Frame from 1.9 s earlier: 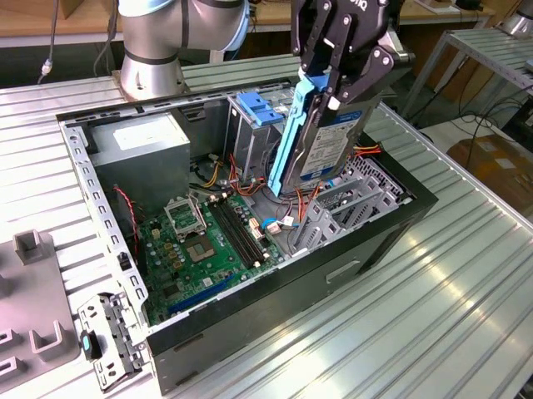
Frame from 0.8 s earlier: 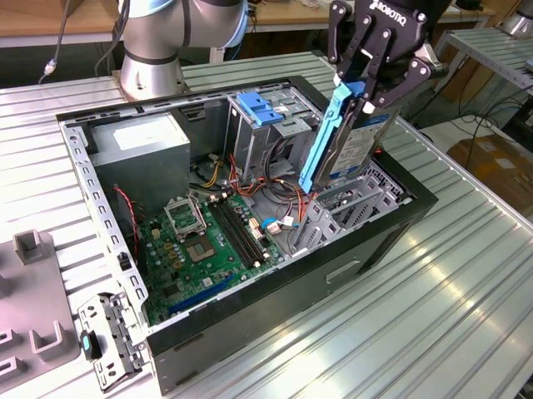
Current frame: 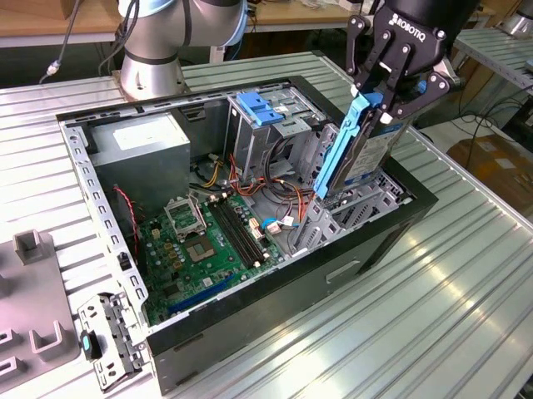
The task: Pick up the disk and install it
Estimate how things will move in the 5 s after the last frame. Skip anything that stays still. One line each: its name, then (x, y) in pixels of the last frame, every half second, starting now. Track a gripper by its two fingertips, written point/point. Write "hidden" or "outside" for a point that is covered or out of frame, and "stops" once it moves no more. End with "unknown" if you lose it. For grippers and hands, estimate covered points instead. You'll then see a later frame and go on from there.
hard drive in blue caddy: (363, 145) (363, 147) (364, 150) (364, 151) (364, 152) (364, 152) (364, 153) (364, 154) (364, 155) (361, 160) (350, 185)
gripper: (358, 118)/(373, 133) (360, 123)/(375, 137) (359, 125)/(374, 139) (359, 127)/(374, 141) (358, 128)/(373, 143) stops

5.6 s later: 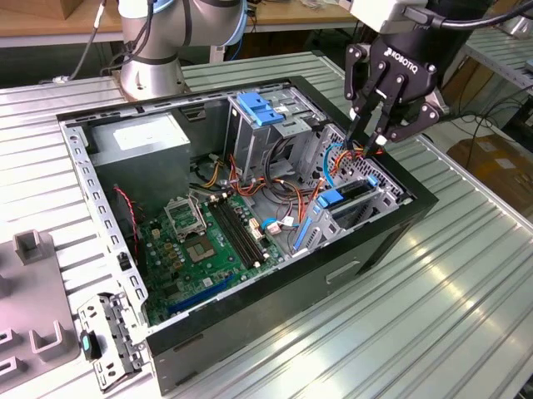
gripper: (353, 136)/(371, 154) (362, 152)/(363, 153) (371, 155)/(371, 155) (371, 161)/(371, 161) (371, 161)/(371, 161) (371, 161)/(371, 161) (372, 161)/(372, 161) (372, 159)/(373, 160) (375, 154)/(376, 155) (380, 149)/(380, 149) (384, 146)/(385, 146)

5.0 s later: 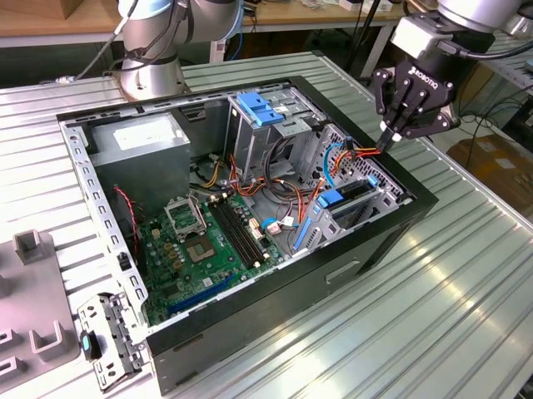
gripper: (384, 146)/(385, 146) (385, 146)/(385, 146) (386, 146)/(386, 146) (390, 142)/(390, 142) (390, 143)/(390, 143) (390, 144)/(391, 144) (392, 143)/(392, 143) (391, 142)/(396, 144) stops

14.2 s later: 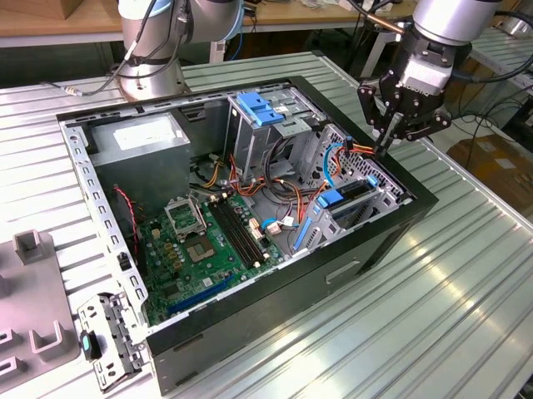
gripper: (379, 147)/(383, 149) (379, 147)/(383, 149) (379, 148)/(383, 149) (378, 148)/(382, 150) (373, 150)/(377, 152) (371, 151)/(375, 153) (371, 152)/(375, 154) (371, 152)/(375, 154) (371, 153)/(374, 155) (369, 155)/(372, 157) (367, 157)/(370, 159)

